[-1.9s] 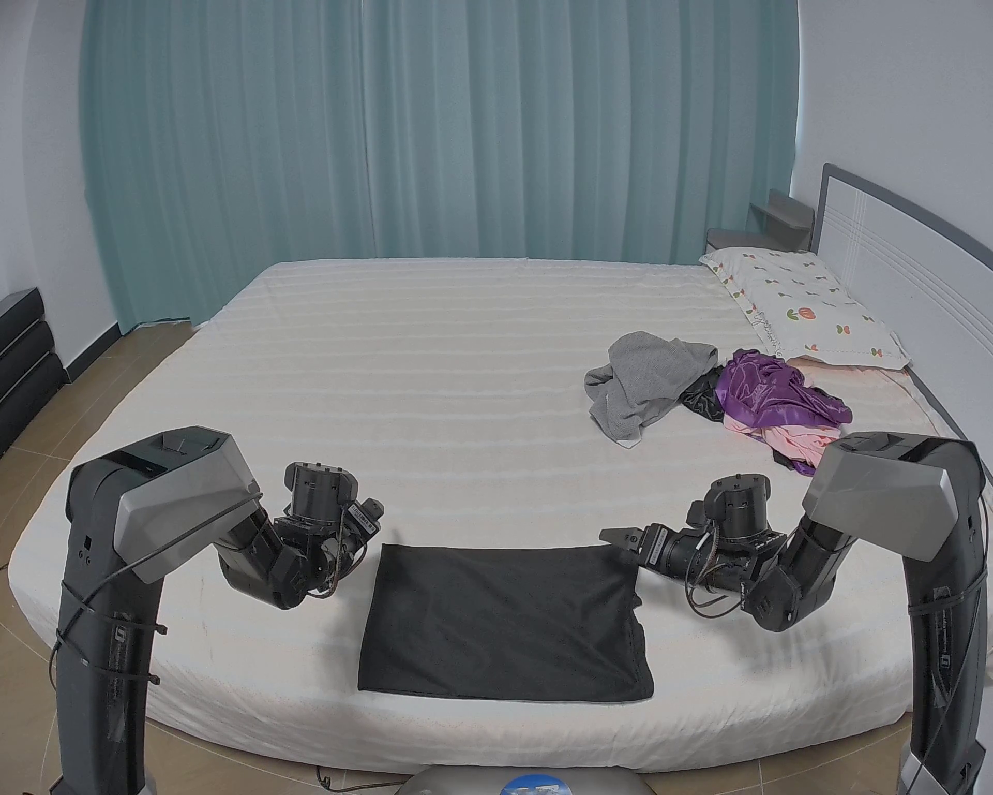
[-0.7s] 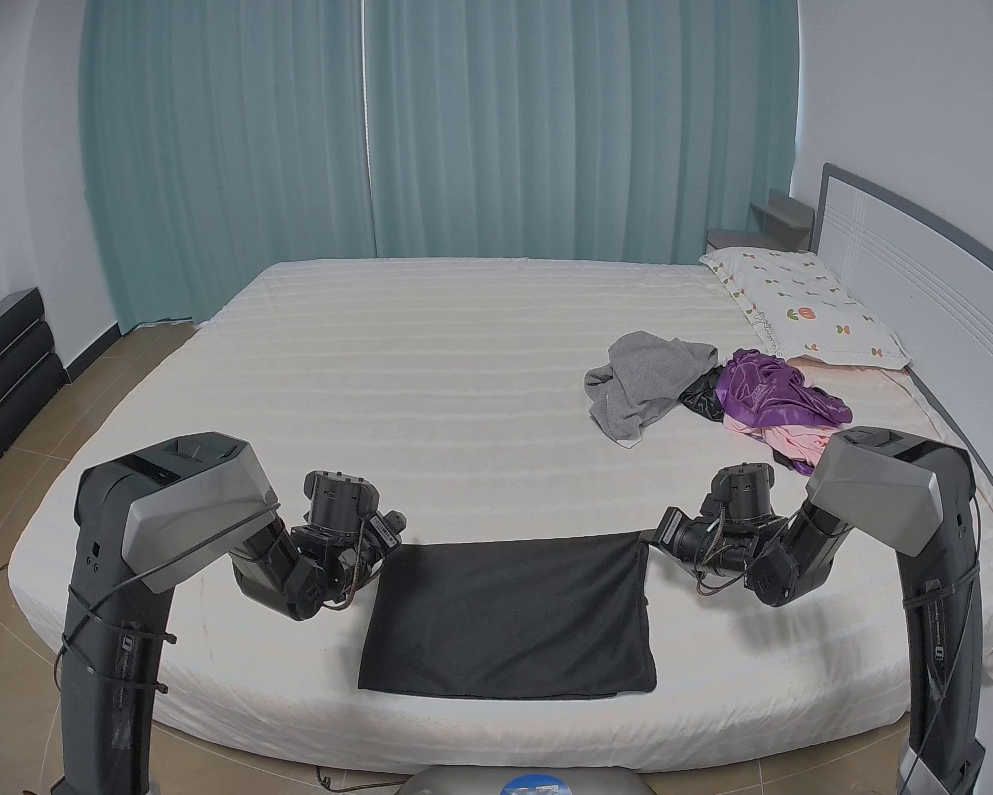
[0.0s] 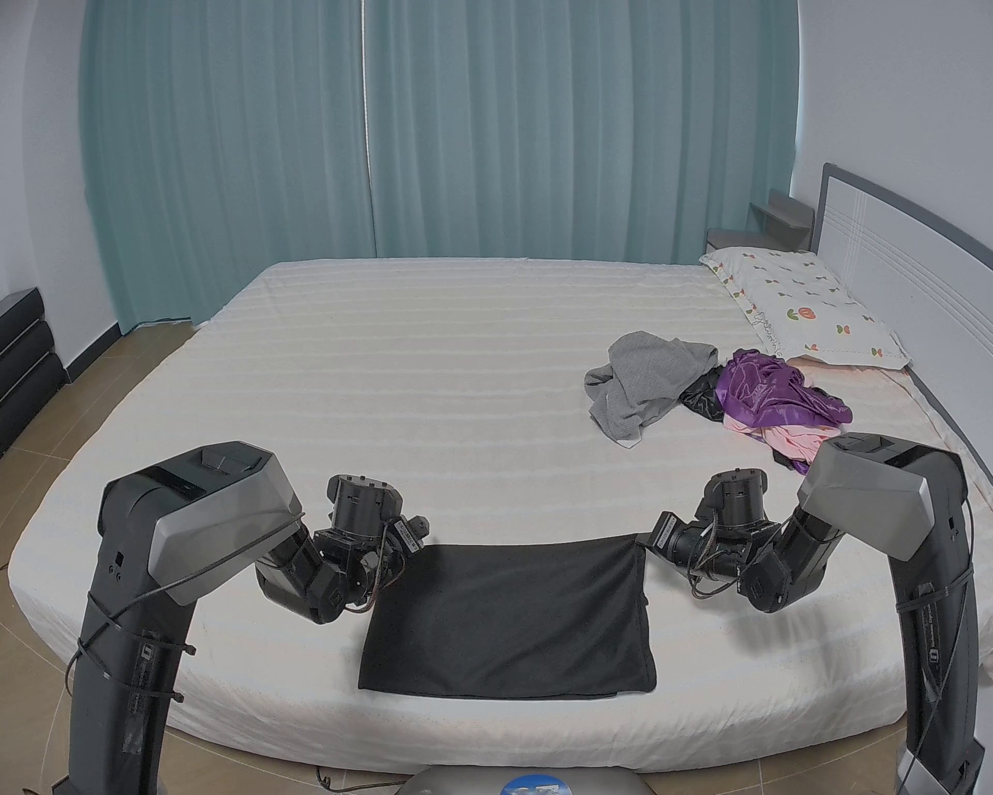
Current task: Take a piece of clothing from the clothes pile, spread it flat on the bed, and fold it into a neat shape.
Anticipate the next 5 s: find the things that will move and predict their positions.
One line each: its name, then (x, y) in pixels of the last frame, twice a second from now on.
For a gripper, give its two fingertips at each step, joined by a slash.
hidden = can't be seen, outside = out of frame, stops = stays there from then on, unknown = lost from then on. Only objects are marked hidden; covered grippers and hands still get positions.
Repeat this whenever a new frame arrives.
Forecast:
folded black garment: (509, 618) (509, 618) (507, 615) (507, 617) (507, 618) (507, 618) (509, 596) (507, 590) stops
robot's left gripper: (367, 556)/(421, 524) (391, 541)/(394, 539) (376, 540)/(379, 538) (368, 546)/(385, 534) (352, 560)/(401, 523) (345, 557)/(390, 514) (355, 568)/(402, 528) (364, 578)/(418, 549) (371, 585)/(425, 561) (392, 574)/(397, 572) (388, 572)/(393, 570)
robot's right gripper: (640, 539)/(642, 541) (640, 539)/(642, 541) (639, 538)/(641, 540) (636, 540)/(640, 543) (619, 519)/(657, 552) (638, 509)/(669, 546) (635, 516)/(666, 553) (630, 519)/(662, 555) stops

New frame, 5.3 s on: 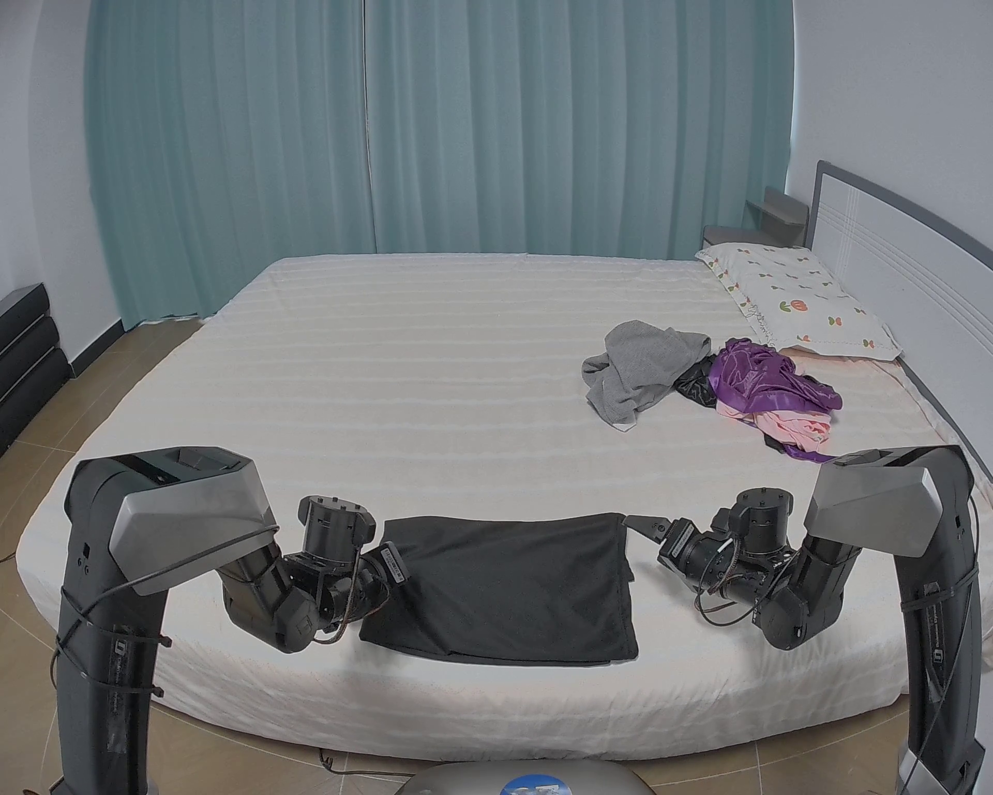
robot's left gripper: (385, 567)/(389, 565) (381, 566)/(385, 564) (376, 563)/(381, 561) (374, 563)/(379, 561) (369, 571)/(373, 569) (367, 570)/(372, 568) (351, 583)/(393, 560) (345, 582)/(398, 547) (338, 570)/(385, 529) (292, 519)/(339, 471) (233, 492)/(288, 445)
robot's right gripper: (628, 521)/(661, 558) (628, 523)/(660, 559) (628, 524)/(660, 559) (628, 523)/(660, 559) (628, 523)/(660, 558) (628, 523)/(660, 559) (628, 524)/(660, 559) (628, 524)/(661, 559) (629, 524)/(662, 559) (666, 495)/(701, 534) (736, 475)/(782, 509)

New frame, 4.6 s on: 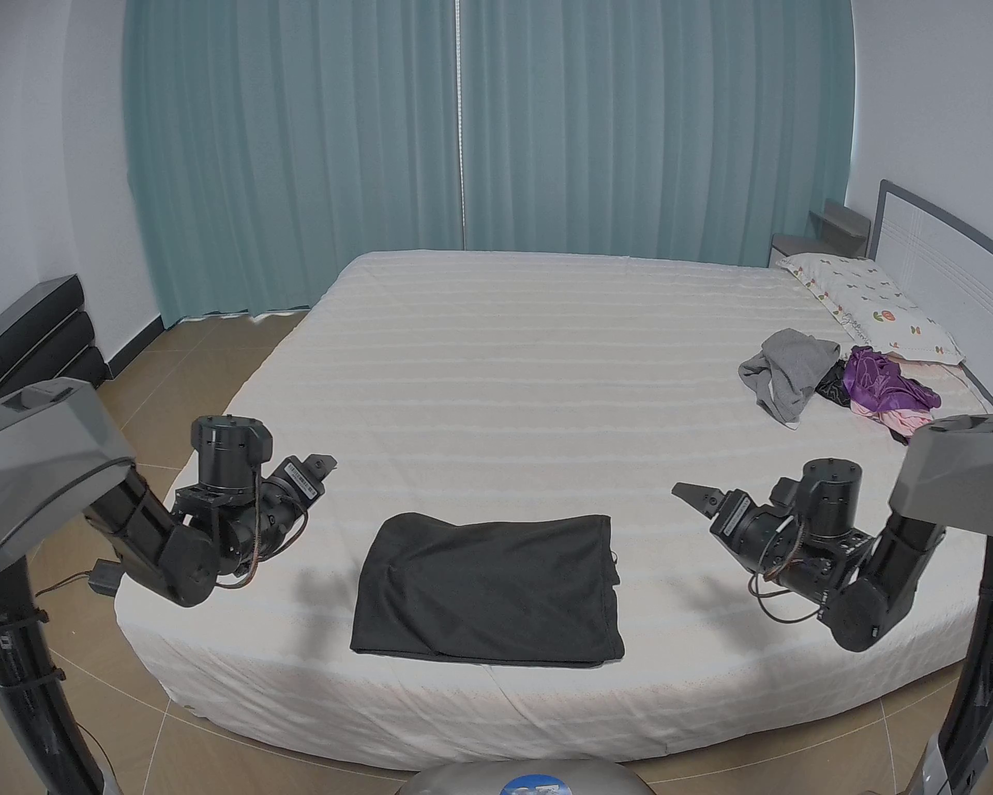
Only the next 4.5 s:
robot's left gripper: (283, 514)/(330, 465) (217, 487)/(274, 440) (68, 450)/(133, 410) outside/(25, 475) outside outside outside/(21, 619) (1, 630)/(65, 657) (40, 653)/(109, 692) (46, 661)/(115, 698)
robot's right gripper: (677, 489)/(714, 528) (753, 473)/(799, 505) (856, 493)/(906, 504) (930, 582)/(981, 569) (984, 592)/outside outside (989, 610)/outside (940, 660)/outside (940, 661)/outside (933, 668)/(986, 632)

